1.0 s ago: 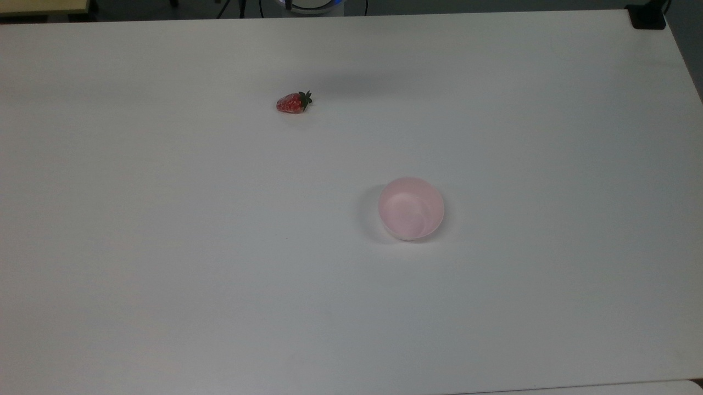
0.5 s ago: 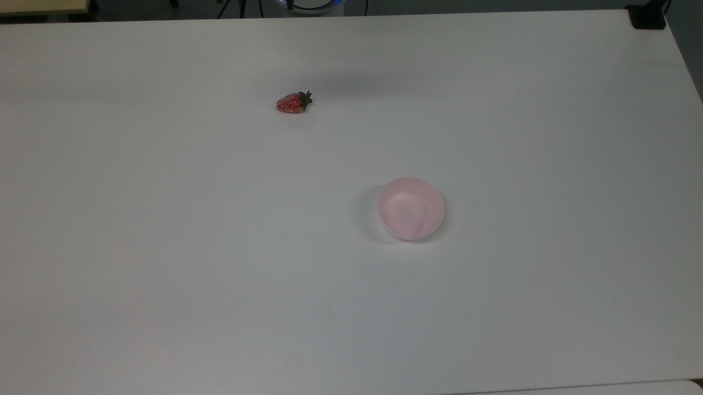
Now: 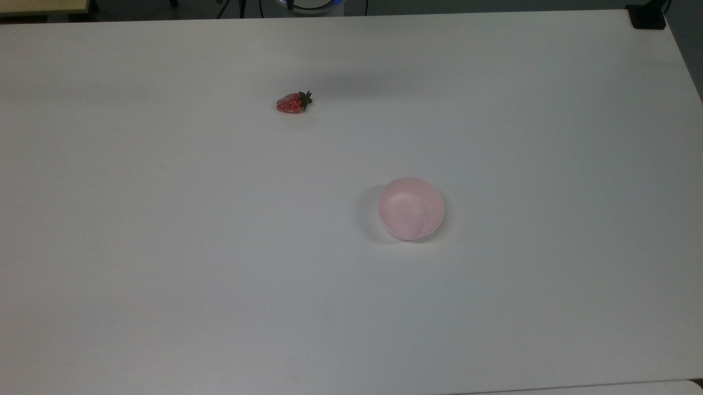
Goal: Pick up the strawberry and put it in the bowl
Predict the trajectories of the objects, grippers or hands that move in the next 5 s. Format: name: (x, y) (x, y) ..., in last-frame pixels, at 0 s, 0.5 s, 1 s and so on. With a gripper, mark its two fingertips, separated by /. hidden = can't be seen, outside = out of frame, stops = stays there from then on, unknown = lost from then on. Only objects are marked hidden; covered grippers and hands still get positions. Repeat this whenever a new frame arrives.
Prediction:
gripper: (223, 2)/(287, 8) (223, 2)/(287, 8) (223, 2)/(287, 8) (223, 3)/(287, 8) (226, 6)/(289, 11) (224, 13)/(287, 10) (233, 32)/(286, 40) (247, 44)/(279, 75) (281, 85)/(303, 118) (288, 93)/(306, 118) (291, 101)/(300, 114)

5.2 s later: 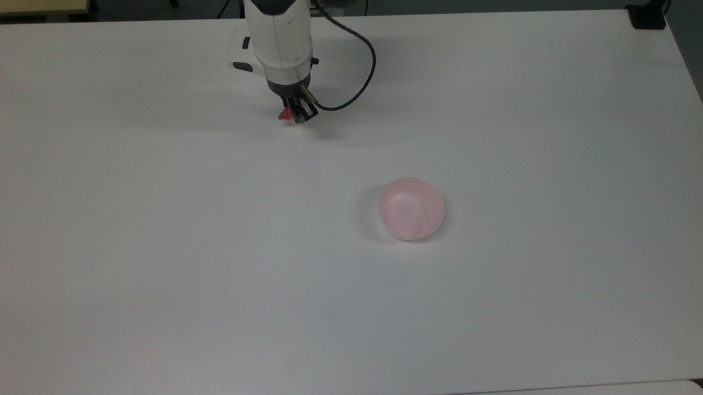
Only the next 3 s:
red strawberry: (293, 111) (327, 132) (379, 174) (404, 197) (411, 205) (409, 209) (417, 208)
gripper: (290, 105)/(300, 118) (325, 125)/(338, 137) (377, 177)/(395, 186) (396, 196)/(414, 204) (399, 195)/(434, 209) (376, 162)/(426, 183) (319, 39)/(376, 61)

